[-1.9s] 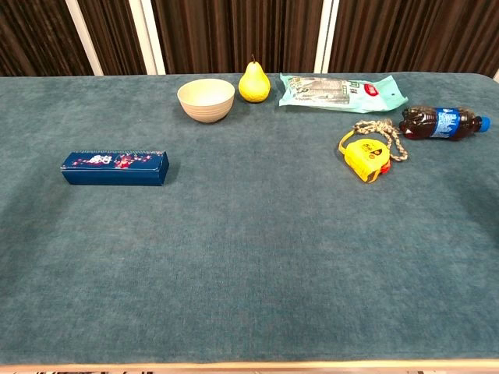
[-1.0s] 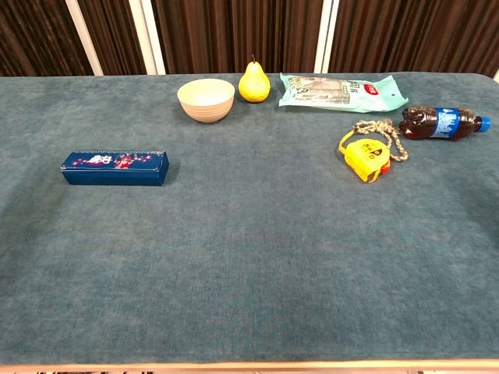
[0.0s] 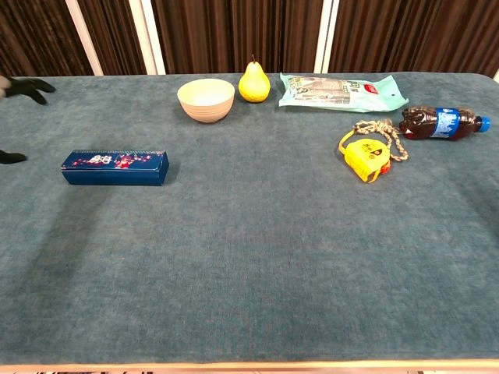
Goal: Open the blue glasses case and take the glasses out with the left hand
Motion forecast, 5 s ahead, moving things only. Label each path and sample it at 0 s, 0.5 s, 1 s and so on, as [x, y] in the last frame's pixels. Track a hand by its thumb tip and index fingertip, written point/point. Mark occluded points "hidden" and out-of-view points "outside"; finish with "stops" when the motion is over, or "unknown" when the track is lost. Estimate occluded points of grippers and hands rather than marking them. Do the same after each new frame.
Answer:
blue glasses case: [115, 168] [115, 168] [115, 168] [116, 167] [116, 167] [117, 166] [121, 159] [122, 159] [122, 160] [120, 161] [110, 173]
left robot hand: [26, 157]/[55, 90] [60, 169]/[88, 111] [75, 172]/[101, 121] [78, 170]/[103, 124] [81, 164]/[106, 125] [88, 157]/[112, 121] [97, 133]/[114, 97] [83, 134]/[102, 89] [64, 167]/[91, 122] [51, 195]/[79, 158] [45, 214]/[68, 185]

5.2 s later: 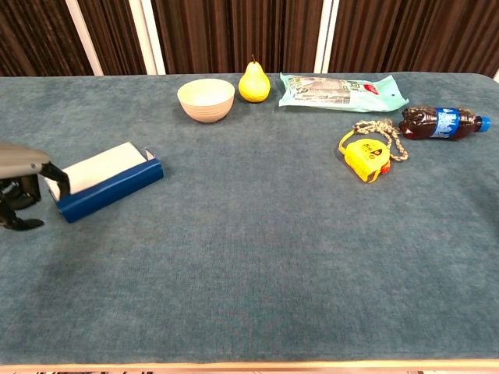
blue glasses case: [104, 181] [101, 207] [107, 210] [107, 210] [106, 218] [105, 229] [110, 234] [111, 233] stops
thin-framed glasses: hidden [129, 197] [133, 198] [133, 198] [129, 200] [122, 206] [124, 210] [125, 208] [127, 206] stops
left robot hand: [43, 223]/[65, 198] [98, 246]/[123, 222] [129, 169]/[164, 132] [116, 184]/[152, 150] [85, 195]/[121, 164] [47, 212]/[87, 176] [43, 213]/[81, 183] [86, 192]/[107, 174] [117, 192]/[130, 182] [121, 192]/[133, 184] [122, 192]/[133, 184]

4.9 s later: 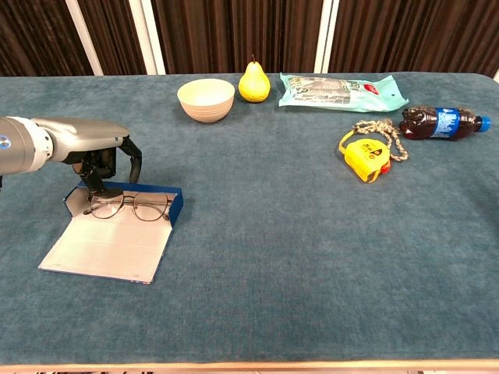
blue glasses case: [114, 231] [114, 231] [111, 226] [95, 204] [68, 189] [66, 189] [62, 187] [60, 187] [59, 182] stops
thin-framed glasses: [129, 206] [129, 206] [126, 202] [106, 181] [76, 169] [76, 168] [71, 166] [69, 167] [68, 163] stops
left robot hand: [122, 192]/[133, 184] [122, 192]/[133, 184] [119, 188]/[129, 180] [99, 167]/[108, 158] [69, 155]/[79, 145] [69, 153]/[78, 143] [62, 150]/[72, 139] [61, 150]/[70, 140] [59, 145]/[67, 134] [59, 140]/[68, 129] [57, 141]/[65, 130]

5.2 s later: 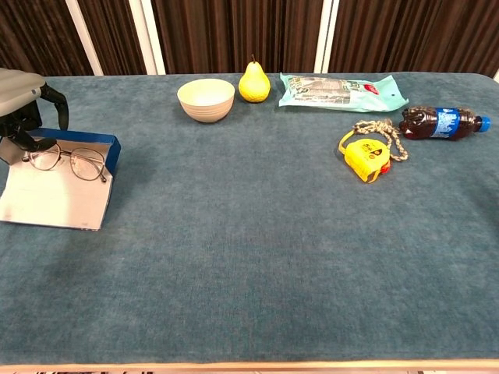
thin-framed glasses: [66, 161] [61, 158] [54, 215] [55, 216] [55, 216] [55, 216] [55, 216] [55, 216] [56, 215] [61, 211] [97, 204]
left robot hand: [55, 142]/[64, 130] [51, 138]/[58, 126] [49, 138]/[55, 124] [46, 143]/[50, 123] [45, 166]/[52, 145] [50, 204]/[55, 195] [50, 210]/[53, 203] [53, 210]/[54, 205] [53, 208]/[55, 204] [58, 204]/[59, 201] [93, 197]/[94, 193]

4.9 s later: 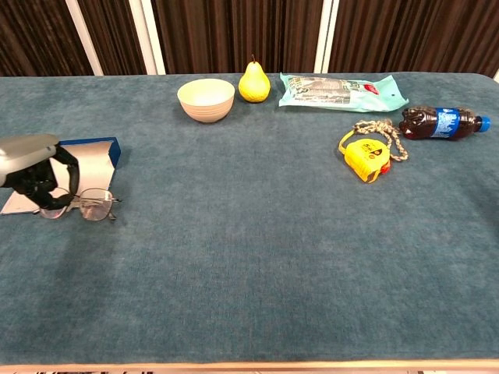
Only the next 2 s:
thin-framed glasses: [76, 204] [147, 201] [185, 199] stops
left robot hand: [72, 197]/[73, 193] [143, 195]/[144, 191] [171, 188]/[175, 175] [152, 179]/[161, 149] outside

